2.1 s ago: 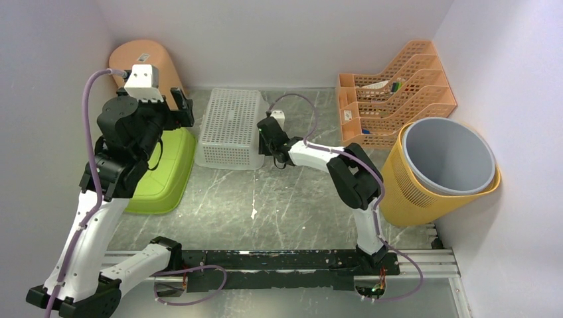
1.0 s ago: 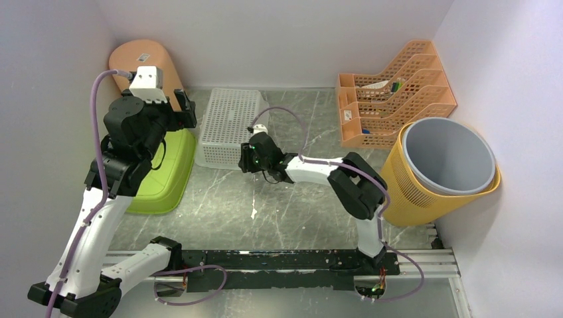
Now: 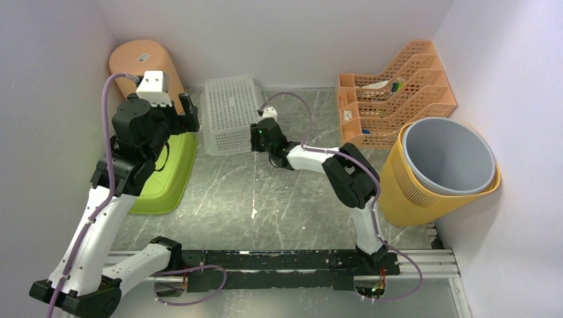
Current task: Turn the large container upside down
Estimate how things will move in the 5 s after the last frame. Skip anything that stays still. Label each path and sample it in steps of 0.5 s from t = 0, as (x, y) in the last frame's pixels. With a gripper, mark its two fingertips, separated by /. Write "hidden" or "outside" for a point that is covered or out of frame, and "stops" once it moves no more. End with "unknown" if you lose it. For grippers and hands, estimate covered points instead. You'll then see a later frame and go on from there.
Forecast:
grey round bin: (442, 162) (442, 162) (442, 162) (442, 162) (442, 162) (442, 162) (442, 162) (442, 162) (444, 163) (450, 167) (468, 155)
robot's left gripper: (166, 107)/(196, 107) (172, 106)/(201, 107) (193, 112)/(219, 115) (207, 113)/(231, 118) (207, 114)/(231, 119) (208, 115)/(232, 120) (208, 115)/(232, 120) (208, 115)/(232, 120) (206, 114)/(230, 119) stops
robot's right gripper: (252, 139)/(261, 138) (279, 114)/(296, 113) (359, 102)/(381, 108) (404, 131)/(422, 140) (412, 139)/(429, 148) (419, 124)/(436, 134) (405, 132)/(422, 140) (404, 135)/(421, 144) (404, 133)/(420, 142) (410, 137)/(412, 138) (441, 111)/(443, 112)

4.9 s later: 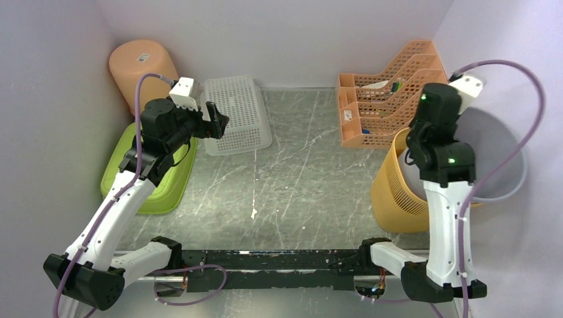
grey round bin: (465, 158) (489, 134) (487, 100) (416, 77) (340, 84) (276, 120) (237, 151) (225, 167) (218, 176) (224, 177) (248, 181)
robot's left gripper: (203, 113)/(228, 118) (203, 113)/(228, 118) (202, 112)/(227, 117) (189, 101)/(216, 106) (172, 93)/(202, 95) (158, 86)/(191, 88) (159, 85)/(192, 87) (161, 86)/(194, 88) (164, 87)/(196, 88) (168, 87)/(199, 89) (172, 90)/(203, 92)
robot's right gripper: (432, 117)/(434, 118) (489, 91)/(491, 93) (493, 74)/(496, 75) (415, 47)/(417, 48) (348, 55)/(350, 55) (271, 93)/(272, 93) (230, 137)/(231, 136) (243, 149)/(243, 149) (248, 152)/(249, 153) (267, 154)/(267, 154) (294, 174)/(294, 175)

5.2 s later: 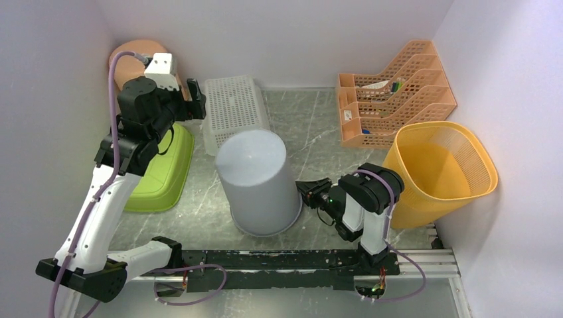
grey round bin: (259, 183) (266, 202) (267, 202) (267, 202) (267, 202) (267, 202) (269, 196) (288, 162) (304, 141) (314, 128) (314, 127)
robot's left gripper: (175, 95)/(205, 97) (178, 99)/(208, 101) (178, 100)/(208, 102) (181, 104)/(210, 106) (184, 109)/(213, 111) (187, 110)/(215, 112) (189, 113)/(216, 115) (189, 117)/(216, 119) stops
robot's right gripper: (295, 182)/(296, 185) (291, 171)/(292, 178) (273, 110)/(273, 115) (246, 90)/(260, 90) (259, 131)/(276, 120) (243, 208)/(249, 187) (228, 244)/(232, 222) (246, 195)/(265, 178) (276, 154)/(295, 145) (266, 170)/(288, 161) (296, 163)/(317, 163)

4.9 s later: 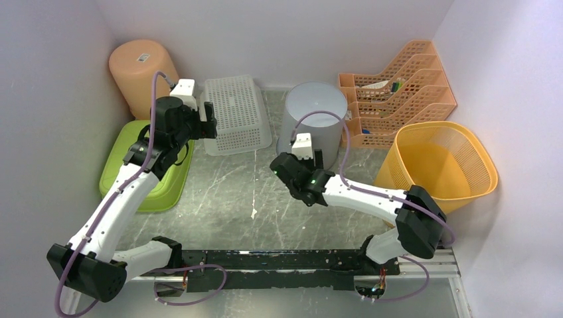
grey round bin: (314, 128) (314, 113) (313, 95) (313, 90) stops
large yellow bin: (433, 174) (433, 174) (433, 174) (433, 174) (433, 174) (433, 174) (433, 174) (433, 174) (431, 177) (424, 184) (355, 164)
robot's left gripper: (189, 119)/(216, 121) (189, 121)/(216, 123) (190, 122)/(217, 124) (190, 125)/(217, 127) (192, 126)/(218, 129) (200, 126)/(225, 129) (203, 125)/(228, 128) (202, 125)/(227, 128) (201, 124)/(226, 127) (200, 125)/(225, 128) (196, 121)/(222, 124)
robot's right gripper: (294, 166)/(316, 164) (310, 146)/(330, 148) (301, 116)/(320, 118) (302, 113)/(321, 115) (308, 118)/(332, 118) (362, 122)/(389, 128) (384, 133)/(411, 142) (380, 146)/(407, 154) (387, 147)/(400, 151) (384, 145)/(385, 145) (342, 124)/(343, 124)

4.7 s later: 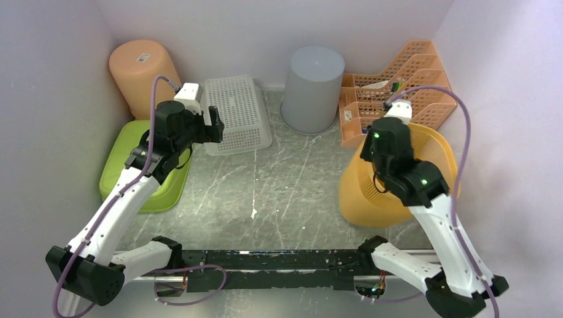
large yellow bin: (398, 176) (316, 154) (278, 158) (253, 193) (252, 203) (242, 205) (255, 181) (280, 163) (275, 162) (261, 165) (287, 147)
robot's left gripper: (198, 122)/(224, 125) (195, 121)/(221, 124) (189, 115)/(217, 118) (186, 118)/(214, 120) (186, 118)/(214, 120) (188, 121)/(215, 123) (187, 119)/(215, 122) (185, 113)/(213, 115) (184, 103)/(213, 106) stops
robot's right gripper: (368, 140)/(370, 140) (309, 120)/(310, 120) (278, 134)/(279, 134) (276, 146)/(276, 146) (290, 166)/(293, 167) (280, 179)/(281, 179) (288, 169)/(288, 169) (321, 156)/(321, 157) (325, 149)/(324, 149) (297, 146)/(296, 147) (334, 150)/(333, 151)

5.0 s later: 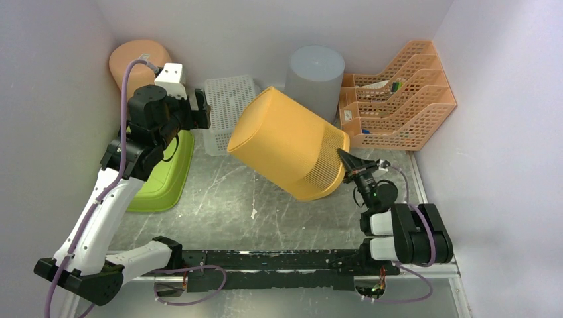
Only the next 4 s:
large yellow bin: (290, 145) (304, 140) (304, 160) (311, 168) (316, 168) (316, 168) (312, 168) (305, 169) (298, 169)
robot's left gripper: (180, 104)/(210, 107) (181, 109)/(211, 113) (185, 114)/(214, 117) (186, 117)/(215, 120) (190, 118)/(218, 122) (194, 119)/(221, 123) (197, 119)/(224, 123) stops
robot's right gripper: (337, 150)/(336, 151) (344, 160)/(343, 162) (343, 173)/(340, 180) (350, 172)/(348, 178) (366, 148)/(367, 154) (356, 150)/(363, 156) (328, 149)/(337, 152) (333, 115)/(360, 119) (339, 107)/(366, 112)

